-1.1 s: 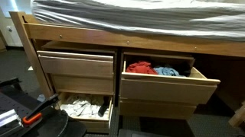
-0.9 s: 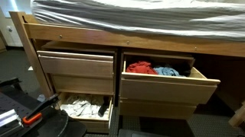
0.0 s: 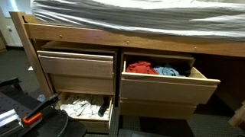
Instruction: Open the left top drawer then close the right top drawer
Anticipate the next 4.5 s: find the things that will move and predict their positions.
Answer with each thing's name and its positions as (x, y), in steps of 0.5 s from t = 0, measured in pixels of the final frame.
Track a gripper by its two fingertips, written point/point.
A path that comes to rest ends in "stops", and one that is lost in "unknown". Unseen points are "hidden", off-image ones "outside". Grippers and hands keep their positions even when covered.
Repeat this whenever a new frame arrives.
black robot gripper: outside outside outside (58, 16)/(51, 13) (70, 31)/(67, 29) (75, 44)/(75, 40) (79, 53)/(86, 47) (79, 57)/(84, 50) (84, 60)/(86, 53) (88, 70)/(92, 60)

